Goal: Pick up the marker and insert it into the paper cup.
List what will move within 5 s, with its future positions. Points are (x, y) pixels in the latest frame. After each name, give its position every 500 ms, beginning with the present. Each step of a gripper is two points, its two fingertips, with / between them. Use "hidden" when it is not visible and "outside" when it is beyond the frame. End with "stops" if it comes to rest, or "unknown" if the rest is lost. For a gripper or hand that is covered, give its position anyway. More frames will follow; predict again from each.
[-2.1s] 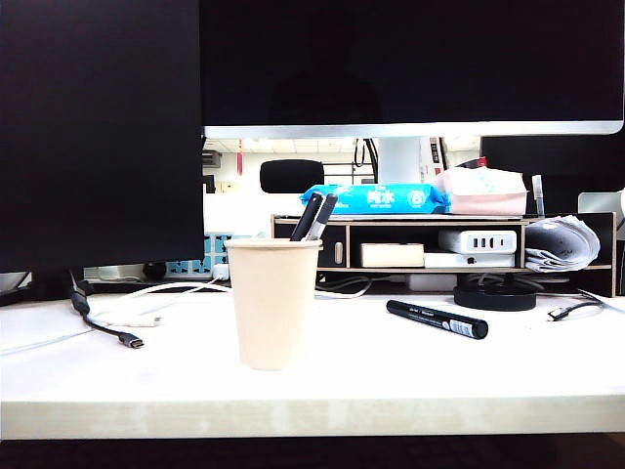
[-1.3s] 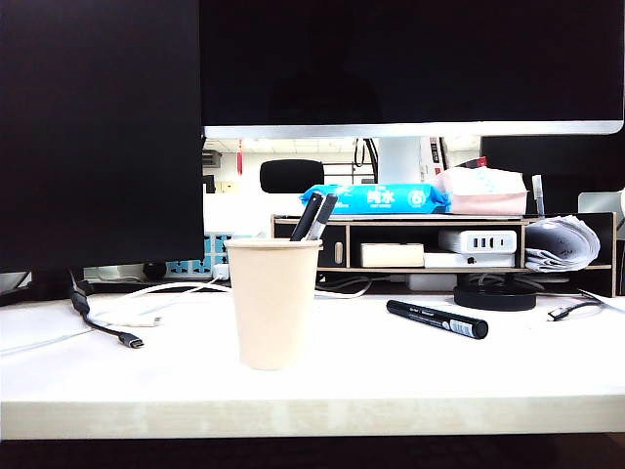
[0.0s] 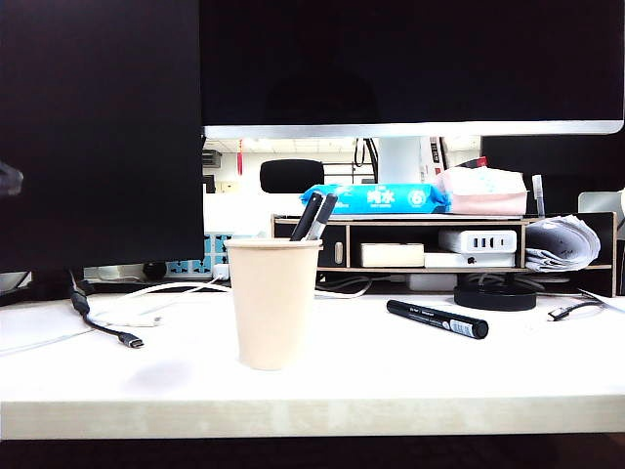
robot's left gripper: (4, 177)/(4, 177) (11, 200)/(11, 200) (11, 200)/(11, 200) (11, 200)/(11, 200) (11, 200)/(11, 200) (11, 200)/(11, 200) (11, 200)/(11, 200) (10, 194)/(10, 194) (10, 187)/(10, 187) stops
robot's right gripper: outside outside (517, 136)/(517, 136) (412, 224)/(412, 224) (398, 276)/(398, 276) (388, 277)/(394, 276) (384, 289)/(395, 288) (379, 300)/(398, 298) (379, 314)/(398, 311) (383, 315)/(393, 313) (386, 314)/(394, 313)

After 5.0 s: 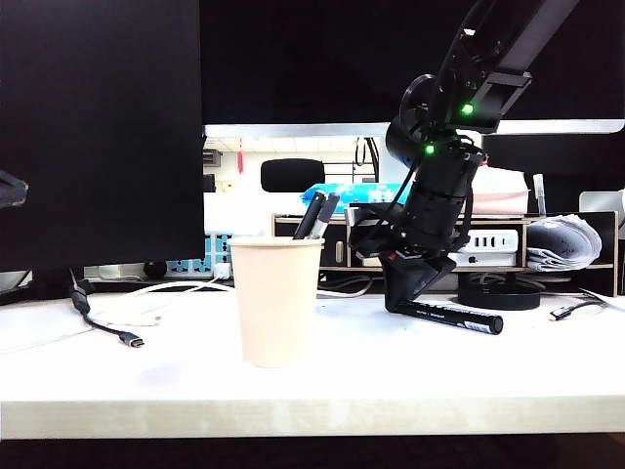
black permanent marker: (447, 316) (426, 267) (368, 150) hidden hidden hidden hidden (448, 27) (325, 87) (279, 124) (272, 167)
robot's right gripper: (386, 314)/(394, 313) (370, 265)/(378, 265) (314, 140)/(320, 145) outside outside outside outside outside outside (257, 53)/(264, 58) (251, 81)/(259, 85)

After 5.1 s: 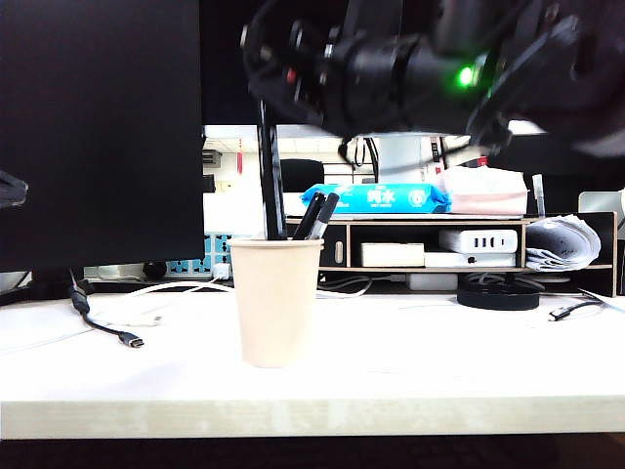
black permanent marker: (270, 176) (270, 180) (269, 222) (265, 272) (261, 271) (267, 269) stops
paper cup: (275, 301) (275, 301) (279, 295) (282, 288) (281, 292) (289, 299) stops
robot's right gripper: (250, 87)/(258, 91) (248, 90)/(259, 96) (246, 89)/(260, 96) (246, 89)/(261, 97) (246, 88)/(262, 96) (246, 88)/(262, 96) (252, 85)/(259, 89) outside outside outside outside

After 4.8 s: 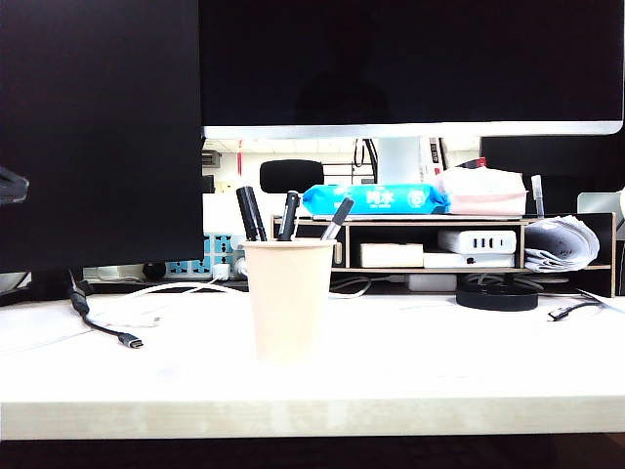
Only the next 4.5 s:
robot's left gripper: (10, 183)/(10, 183) (10, 183)/(10, 183) (10, 183)/(10, 183) (10, 183)/(10, 183) (10, 183)/(10, 183) (10, 183)/(10, 183) (10, 183)/(10, 183) outside outside outside

